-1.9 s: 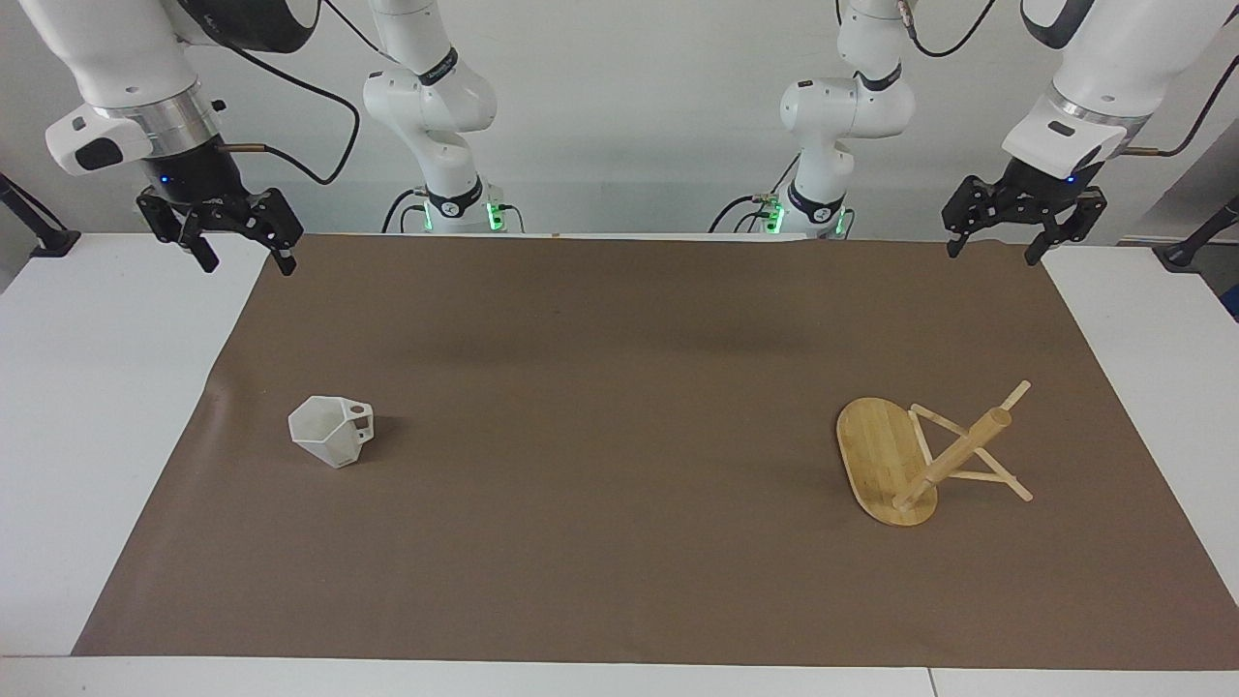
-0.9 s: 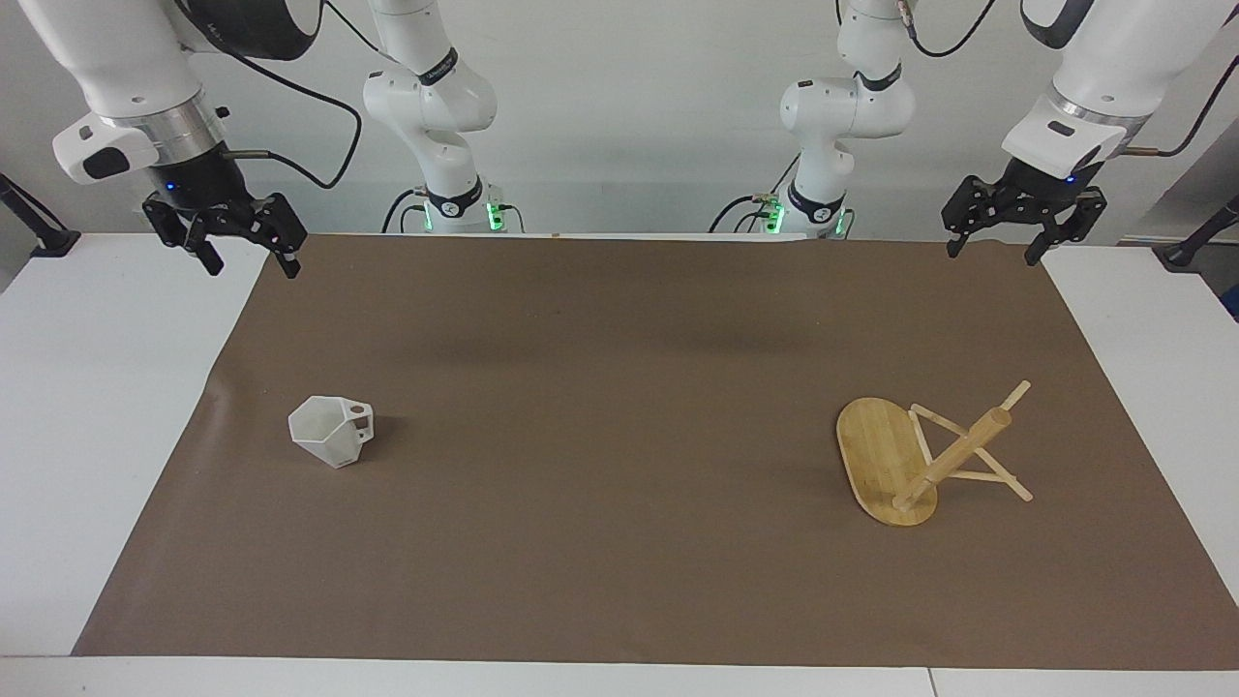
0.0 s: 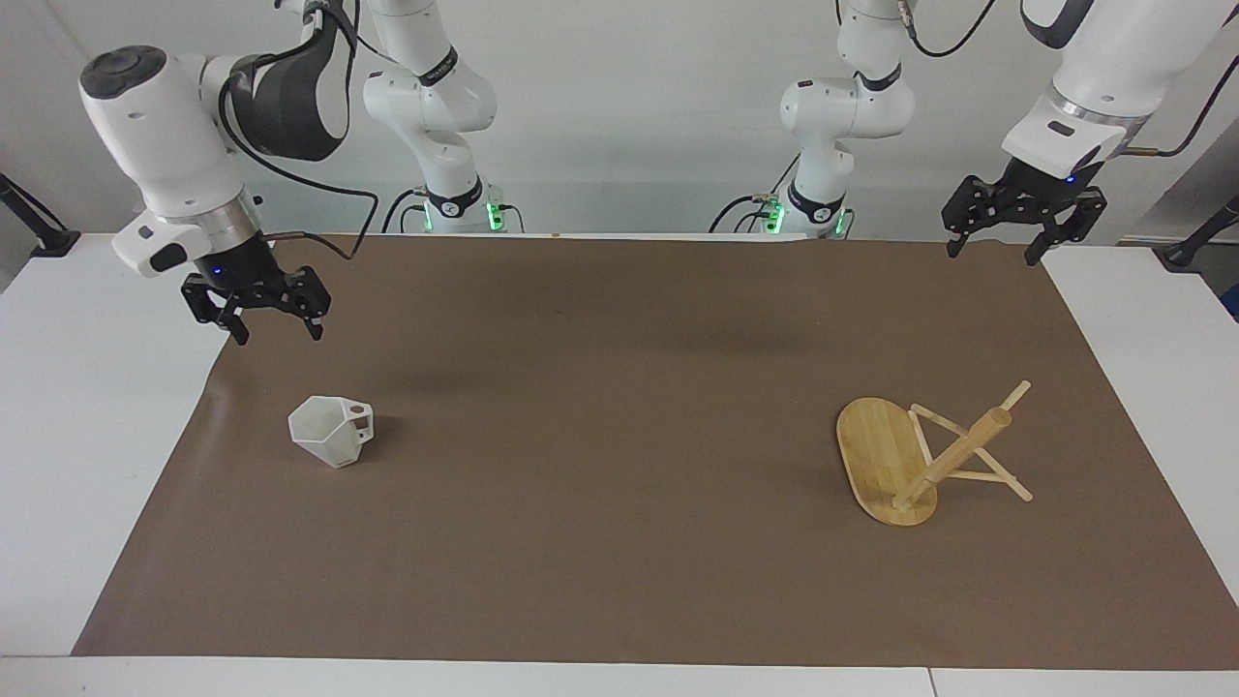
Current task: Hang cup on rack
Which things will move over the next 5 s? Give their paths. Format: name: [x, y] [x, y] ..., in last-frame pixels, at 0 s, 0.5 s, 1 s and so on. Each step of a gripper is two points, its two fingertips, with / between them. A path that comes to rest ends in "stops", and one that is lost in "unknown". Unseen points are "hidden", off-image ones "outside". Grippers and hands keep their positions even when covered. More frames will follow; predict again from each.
white faceted cup: [331, 430] [331, 430] [331, 430] [331, 430] [331, 430] [331, 430] [330, 432] [329, 436] [342, 422] [431, 351] [535, 278]
robot's left gripper: [957, 252]/[1031, 258] [957, 252]/[1031, 258] [957, 252]/[1031, 258] [957, 252]/[1031, 258] [957, 252]/[1030, 258] [957, 252]/[1030, 258] [957, 251]/[1030, 257] [958, 251]/[1031, 257] [954, 251]/[1027, 257] [954, 252]/[1027, 259] [934, 238]/[1005, 253]
robot's right gripper: [247, 340]/[316, 335] [245, 396]/[312, 385] [257, 419]/[322, 409] [255, 432]/[318, 423] [266, 433]/[322, 427] [280, 435]/[316, 431] [296, 435]/[301, 434] [294, 433]/[297, 433] [309, 397]/[312, 396] [401, 330]/[404, 330] [515, 273]/[518, 272]

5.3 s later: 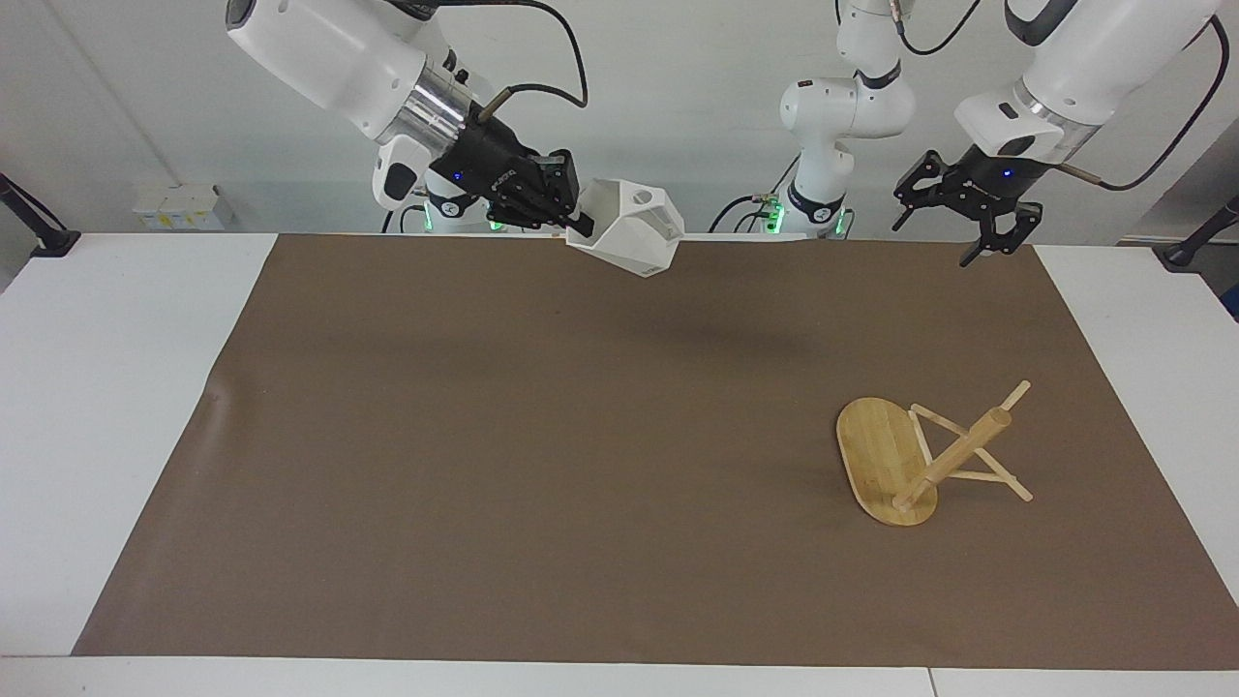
white faceted cup: [627, 227] [676, 223] [727, 217] [761, 216] [780, 221] [785, 222] [794, 226] stops
robot's left gripper: [899, 227]/[962, 260] [875, 213]/[920, 263] [834, 209]/[866, 264] [801, 199]/[826, 258] [799, 210]/[822, 270] [805, 217]/[829, 278] [810, 212]/[832, 274] stops
robot's right gripper: [588, 231]/[590, 230] [643, 233]/[645, 232] [681, 221]/[684, 220] [729, 224]/[731, 223] [741, 229]/[743, 228] [745, 231]/[747, 230] [757, 233]/[759, 232] stops

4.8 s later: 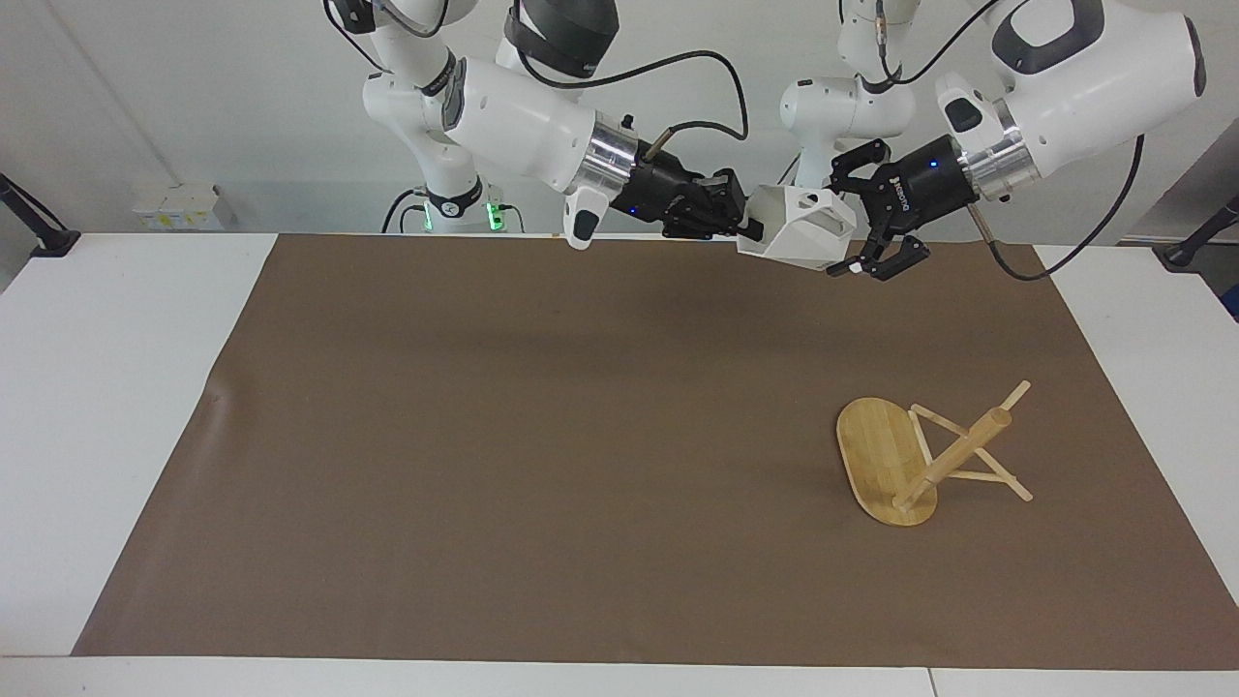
white faceted cup: [798, 228] [798, 228] [799, 227] [806, 218] [808, 216] [811, 213] [813, 216] [818, 228] [823, 260] [820, 311] [825, 345]
robot's left gripper: [810, 206]/[831, 269] [815, 206]/[837, 270] [811, 206]/[833, 270] [802, 200]/[822, 265] [803, 205]/[820, 261] [804, 209]/[820, 258] [805, 208]/[820, 257] [810, 214]/[825, 263] [824, 244]/[845, 289] [802, 294]/[837, 329] [819, 322]/[861, 350]
robot's right gripper: [758, 235]/[760, 233] [758, 235]/[761, 234] [759, 235]/[761, 234] [768, 227]/[770, 226] [770, 224]/[772, 223] [772, 222]/[774, 220] [772, 221]/[775, 219] [755, 229]/[787, 210] [741, 229]/[789, 197] [722, 240]/[771, 207] [662, 264]/[714, 231]

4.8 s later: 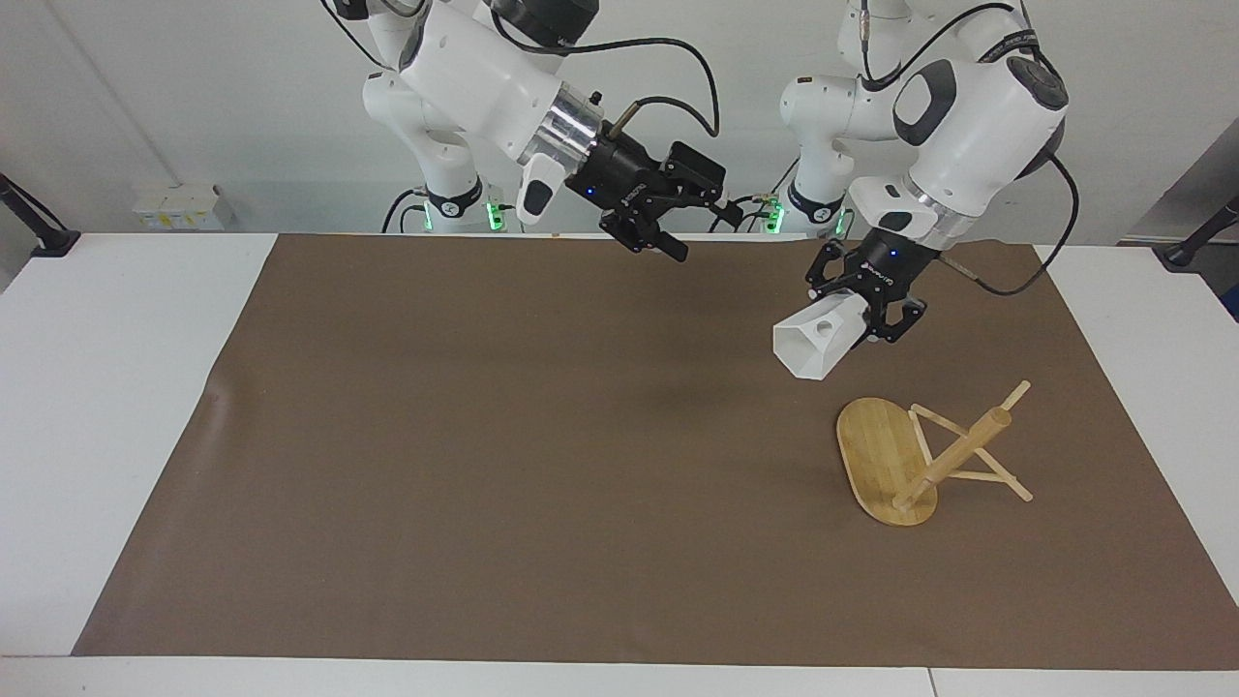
white faceted cup: [817, 337] [842, 364] [861, 391] [864, 409] [879, 419] [895, 422] [906, 426] [914, 429] [925, 451] stops
robot's left gripper: [811, 316]/[851, 346] [825, 344]/[871, 368] [837, 375]/[885, 392] [836, 396]/[882, 408] [842, 406]/[886, 415] [854, 409]/[897, 415] [864, 415]/[902, 419] [870, 418]/[905, 420] [868, 417]/[904, 417] [866, 396]/[914, 399] [892, 318]/[954, 321]
robot's right gripper: [688, 253]/[739, 220] [592, 293]/[649, 268] [456, 327]/[522, 306] [356, 315]/[426, 300] [323, 296]/[395, 288] [290, 293]/[364, 290] [275, 295]/[349, 294] stops

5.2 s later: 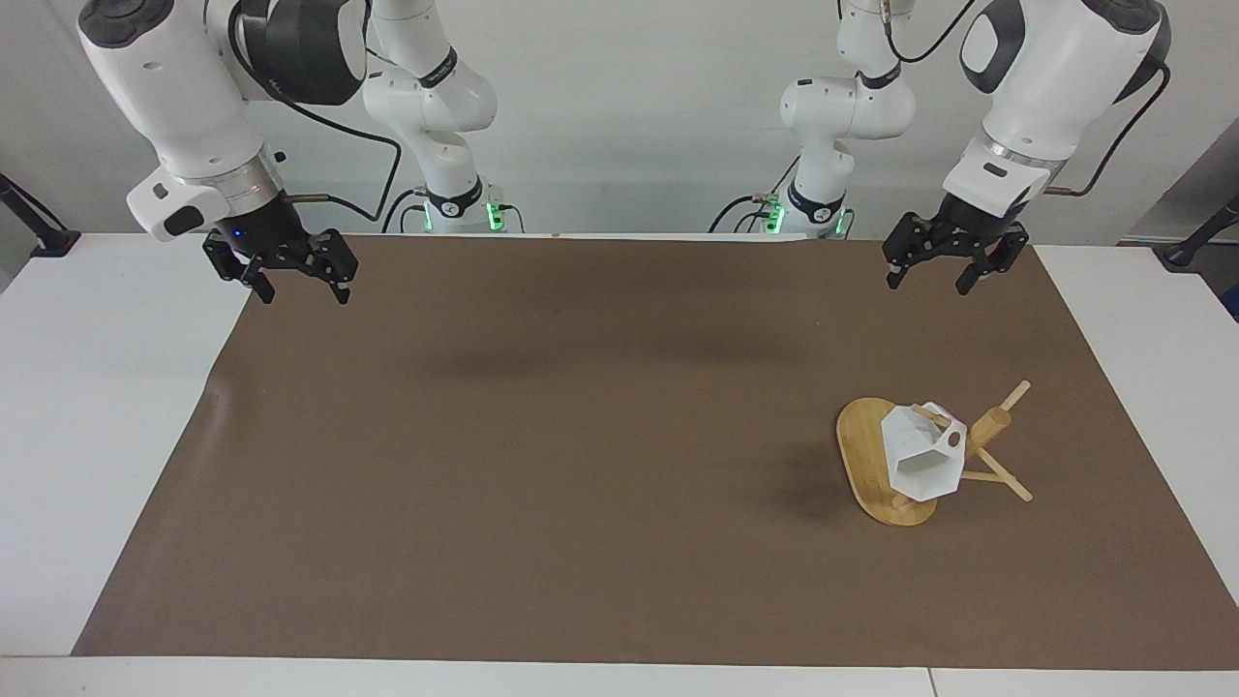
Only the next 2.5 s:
robot's left gripper: [896, 285]/[961, 289] [914, 253]/[983, 258] [925, 243]/[998, 255] [934, 243]/[1007, 256] [960, 244]/[1033, 255] [953, 244]/[1026, 255]

